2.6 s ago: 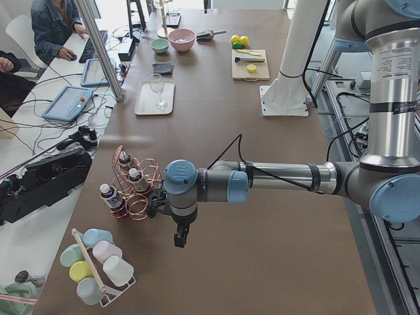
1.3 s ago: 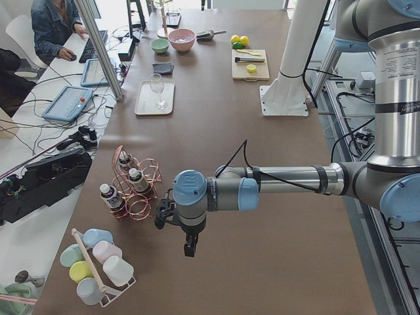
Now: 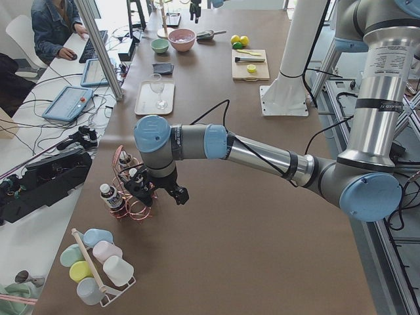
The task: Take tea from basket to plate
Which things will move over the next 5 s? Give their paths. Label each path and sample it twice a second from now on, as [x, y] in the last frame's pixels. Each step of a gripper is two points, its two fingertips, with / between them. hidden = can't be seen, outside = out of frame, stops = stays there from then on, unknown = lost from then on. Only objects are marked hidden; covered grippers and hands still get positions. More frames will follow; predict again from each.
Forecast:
copper wire basket: [136, 186] [136, 186] [136, 186] [136, 186] [136, 186] [136, 186] [139, 181] [145, 166] [163, 141] [190, 105] [209, 81]
tea bottle with white cap: [128, 165] [128, 165] [128, 165] [128, 165] [128, 165] [128, 165] [130, 160] [135, 146] [151, 123] [177, 91] [197, 68]
tea bottle with white cap: [114, 200] [114, 200] [114, 200] [114, 200] [114, 200] [114, 200] [118, 195] [128, 179] [149, 154] [180, 119] [201, 92]
tea bottle with white cap: [140, 183] [140, 183] [140, 183] [140, 183] [141, 183] [141, 183] [144, 177] [153, 161] [171, 136] [197, 102] [216, 78]
robot's left gripper: [179, 203]/[159, 187] [162, 181]/[137, 176] [143, 170]/[116, 169] [133, 161]/[108, 161] [136, 157]/[112, 156] [136, 160]/[118, 159] [130, 164]/[123, 163] [127, 147]/[121, 147] [154, 104]/[148, 105] [187, 74]/[182, 74] [211, 50]/[207, 50]
robot's right gripper: [199, 20]/[195, 16] [199, 30]/[193, 26] [196, 31]/[191, 28] [194, 32]/[189, 29] stops

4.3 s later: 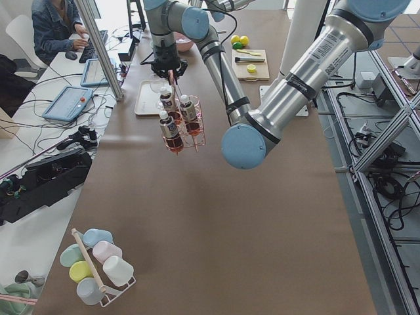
copper wire basket: [182, 118] [203, 85] [218, 78] [224, 84] [224, 89] [223, 93] [222, 96] [222, 96] [224, 96] stops
tea bottle with white cap: [169, 104] [191, 71] [207, 66] [212, 72] [212, 77] [210, 81] [209, 83] [210, 83] [212, 83] stops
tea bottle with white cap: [171, 132] [194, 97] [211, 88] [216, 92] [217, 97] [217, 101] stops
tea bottle with white cap: [190, 115] [210, 82] [225, 74] [230, 80] [230, 84] [229, 88] [228, 90] stops
robot's left gripper: [176, 85]/[171, 86] [202, 57]/[197, 57] [218, 47]/[214, 48] [226, 55]/[222, 55] [222, 60]/[218, 60] [220, 65]/[216, 65] [220, 65]/[216, 66] [221, 65]/[217, 65] stops
robot's right gripper: [194, 35]/[189, 31] [194, 35]/[189, 31] [193, 35]/[188, 31] [194, 36]/[189, 32] [193, 36]/[187, 32] [194, 41]/[188, 36] [194, 38]/[187, 35] [196, 38]/[188, 35] [207, 43]/[197, 43] [218, 51]/[206, 51] [222, 57]/[209, 56]

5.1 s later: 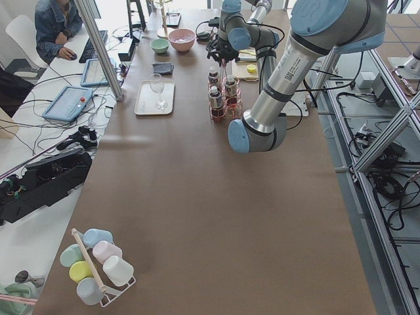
tea bottle with white cap: [214, 81] [214, 82] [215, 82] [215, 82] [215, 82] [214, 82] [214, 82] [212, 78] [211, 74] [206, 69] [197, 61]
robot's right gripper: [222, 58]/[209, 57] [222, 62]/[210, 60] [224, 68]/[212, 65] [222, 70]/[211, 67] [219, 70]/[209, 66] [217, 70]/[208, 67] [216, 71]/[208, 68] [213, 69]/[209, 68] [212, 63]/[207, 61] [207, 54]/[203, 52] [198, 42]/[194, 41]

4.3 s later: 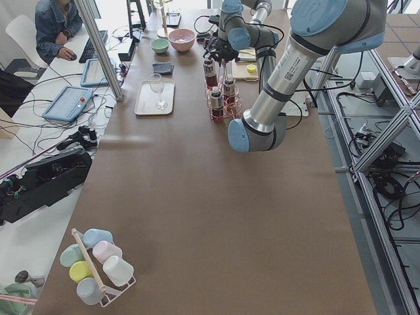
copper wire basket: [224, 96] [223, 96] [222, 96] [220, 97] [195, 116] [177, 137] [169, 159] [161, 181] [150, 190] [139, 193] [131, 192]
tea bottle with white cap: [210, 72] [201, 64] [191, 56] [182, 49] [166, 49] [157, 53] [157, 60] [156, 66] [157, 70] stops
tea bottle with white cap: [217, 104] [215, 104] [214, 105] [212, 106] [184, 126] [162, 147] [151, 170] [140, 192] [127, 202] [115, 206] [108, 206]
tea bottle with white cap: [229, 91] [228, 90] [227, 90] [226, 90] [203, 111] [186, 133] [177, 156] [168, 179] [156, 189] [145, 192] [137, 190]
robot's left gripper: [224, 67]/[220, 67] [224, 67]/[220, 67] [224, 67]/[220, 68] [216, 69]/[212, 69] [191, 78]/[187, 78] [179, 108]/[174, 108] [168, 130]/[162, 129] [149, 153]/[144, 152] [136, 172]/[130, 170] [117, 175]/[111, 174] [104, 173]/[98, 173]
robot's right gripper: [209, 59]/[205, 57] [202, 47]/[198, 45] [192, 36]/[188, 35] [178, 31]/[175, 29] [162, 30]/[160, 28] [149, 34]/[148, 32] [150, 44]/[150, 41] [154, 51]/[153, 48] [154, 54]/[154, 51] [156, 56]/[155, 53] [156, 57]/[156, 54]

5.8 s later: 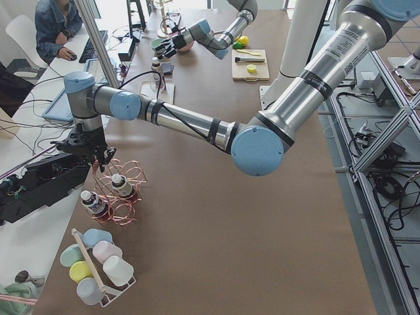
tea bottle with white cap: [125, 188] [129, 190] [133, 192] stops
robot's left gripper: [103, 171]/[97, 171] [107, 176]/[98, 175] [112, 174]/[88, 170] [121, 157]/[94, 152] [171, 145]/[147, 138] [209, 157]/[191, 145] [224, 169]/[214, 153] [222, 203]/[217, 182] [209, 234]/[207, 210] [203, 248]/[202, 223] [201, 249]/[200, 225]
robot's right gripper: [160, 55]/[158, 47] [160, 43]/[156, 37] [166, 35]/[163, 31] [179, 31]/[177, 28] [189, 27]/[189, 24] [192, 21]/[194, 17] [196, 14]/[199, 9] [206, 7]/[208, 1] stops

